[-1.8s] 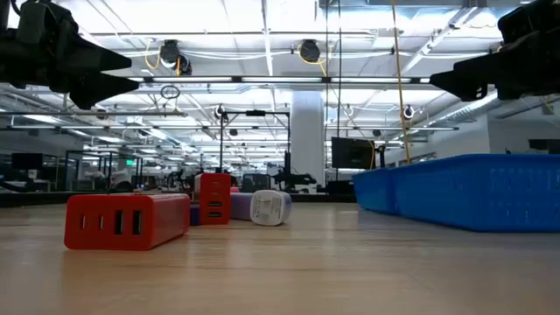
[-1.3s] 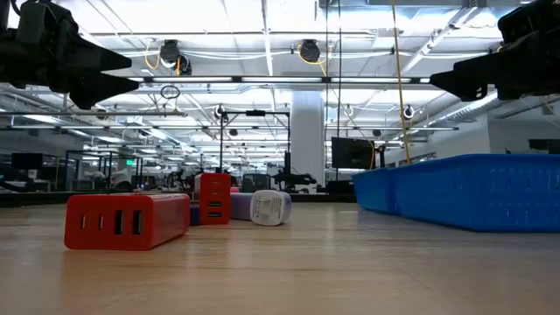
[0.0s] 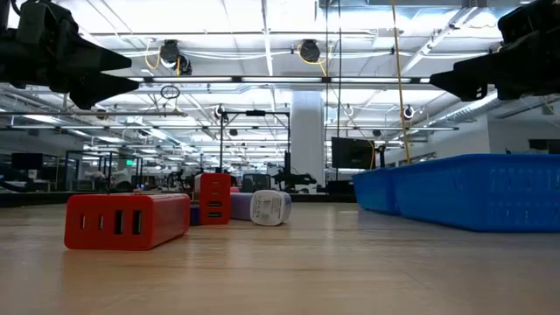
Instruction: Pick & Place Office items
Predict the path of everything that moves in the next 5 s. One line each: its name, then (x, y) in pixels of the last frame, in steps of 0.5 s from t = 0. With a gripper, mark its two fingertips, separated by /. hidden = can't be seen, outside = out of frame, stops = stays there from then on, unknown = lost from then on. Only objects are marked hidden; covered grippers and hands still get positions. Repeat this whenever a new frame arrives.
robot's left gripper: (139, 83)/(131, 63) (139, 83)/(131, 62) (136, 41)/(125, 1) (136, 56)/(132, 20) (153, 110)/(158, 83) (164, 151)/(172, 138) (195, 161)/(194, 163) (211, 190)/(208, 197) (209, 199)/(206, 205) (211, 197)/(209, 201) (236, 127)/(236, 130)

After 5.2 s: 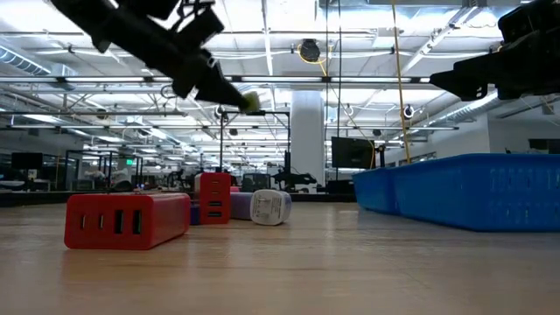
yellow-green charger: (249, 102) (268, 100) (288, 98) (299, 94) (305, 92) (308, 93) (307, 93) (308, 92) (333, 95) (375, 123) (390, 149)
robot's left gripper: (250, 99)/(250, 102) (267, 79)/(268, 84) (287, 94)/(288, 100) (299, 94)/(301, 93) (304, 93)/(306, 90) (304, 94)/(306, 92) (304, 95)/(306, 92) (304, 95)/(306, 92) (297, 82)/(301, 75) (283, 73)/(284, 58) (271, 87)/(272, 70)
robot's right gripper: (456, 86)/(431, 94) (454, 49)/(430, 71) (442, 29)/(427, 61) (412, 75)/(409, 96) (359, 86)/(362, 95) (311, 78)/(314, 89) (305, 87)/(306, 94) (307, 90)/(307, 93) (330, 82)/(329, 86) (380, 118)/(380, 120) (395, 145)/(397, 148)

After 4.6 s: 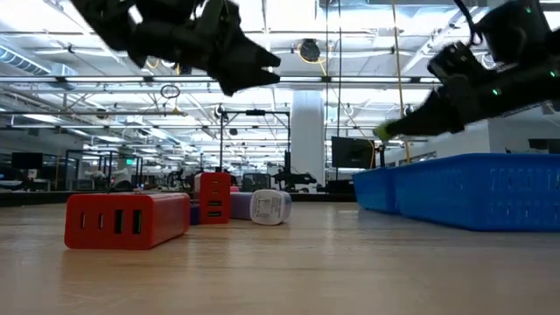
yellow-green charger: (384, 131) (391, 154) (378, 170) hidden hidden hidden hidden hidden hidden hidden hidden
pink charger: (227, 197) (227, 197) (227, 197) (227, 197) (227, 197) (227, 197) (227, 197) (227, 197) (233, 197) (234, 197) (250, 177)
robot's left gripper: (279, 79)/(280, 63) (271, 87)/(272, 69) (271, 86)/(272, 70) (272, 86)/(272, 68) (272, 86)/(272, 69) (269, 98)/(270, 79) (220, 155)/(221, 147) (217, 175)/(223, 170) (224, 198)/(230, 196) (228, 197)/(233, 196) (241, 184)/(244, 183)
robot's right gripper: (388, 127)/(388, 129) (392, 148)/(394, 151) (379, 166)/(384, 168) (384, 192)/(388, 192) (360, 176)/(369, 179) (357, 111)/(363, 121) (370, 87)/(372, 99) (370, 86)/(372, 97) stops

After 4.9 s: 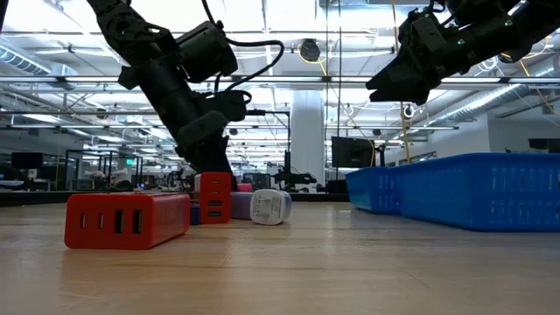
pink charger: (240, 195) (292, 104) (304, 72) (239, 82) (204, 59) (255, 69) (276, 91) (297, 114) (304, 113) (303, 116) (313, 109)
robot's left gripper: (236, 192)/(238, 192) (291, 103)/(293, 97) (299, 76)/(300, 67) (236, 85)/(237, 78) (205, 62)/(205, 53) (257, 74)/(257, 64) (302, 107)/(300, 96) (298, 121)/(296, 113) (302, 114)/(300, 105) (300, 120)/(298, 112) (300, 119)/(299, 111)
robot's right gripper: (368, 83)/(370, 94) (372, 96)/(374, 108) (373, 90)/(374, 102) (374, 96)/(375, 107) (363, 80)/(363, 93) (331, 81)/(332, 93) (322, 79)/(319, 94) (337, 104)/(330, 122) (324, 99)/(318, 117) (308, 102)/(304, 117) (310, 111)/(307, 119)

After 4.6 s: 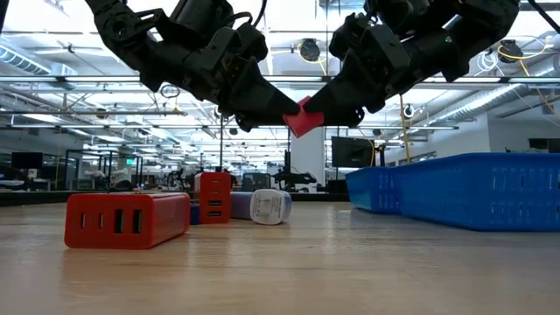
pink charger: (303, 117) (315, 107) (328, 97) (350, 86) (374, 123) (385, 152) (393, 171) (394, 185) (392, 191) (392, 198) (392, 198)
robot's left gripper: (300, 119)/(299, 111) (300, 119)/(299, 111) (294, 94)/(292, 70) (273, 76)/(271, 53) (275, 75)/(274, 53) (270, 85)/(269, 65) (270, 84)/(269, 64) stops
robot's right gripper: (309, 105)/(306, 119) (309, 110)/(307, 119) (325, 102)/(322, 111) (360, 78)/(358, 88) (392, 129)/(395, 131) (391, 149)/(394, 150) (394, 167)/(397, 168) (391, 172)/(395, 174) (395, 186)/(399, 186) (394, 185)/(399, 186) (387, 154)/(392, 158)

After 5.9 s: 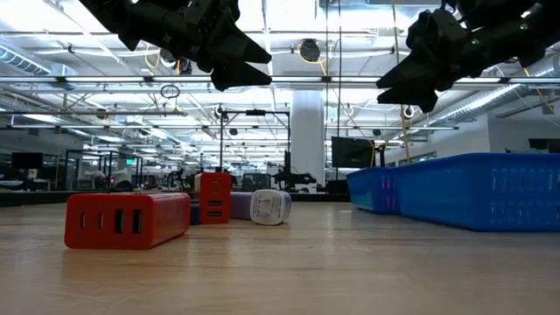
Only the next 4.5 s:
robot's left gripper: (272, 81)/(271, 60) (272, 80)/(271, 59) (272, 80)/(271, 60) (272, 80)/(272, 58) (225, 56)/(221, 33) outside (165, 33)/(143, 6) (136, 28)/outside (142, 50)/(116, 23) (142, 50)/(116, 25)
robot's right gripper: (380, 82)/(379, 96) (391, 87)/(387, 102) (398, 71)/(391, 88) (392, 35)/(382, 54) (395, 27)/(383, 45) (395, 27)/(383, 44) (395, 27)/(382, 44) (395, 26)/(382, 43) (395, 26)/(382, 43) (406, 5)/(388, 26)

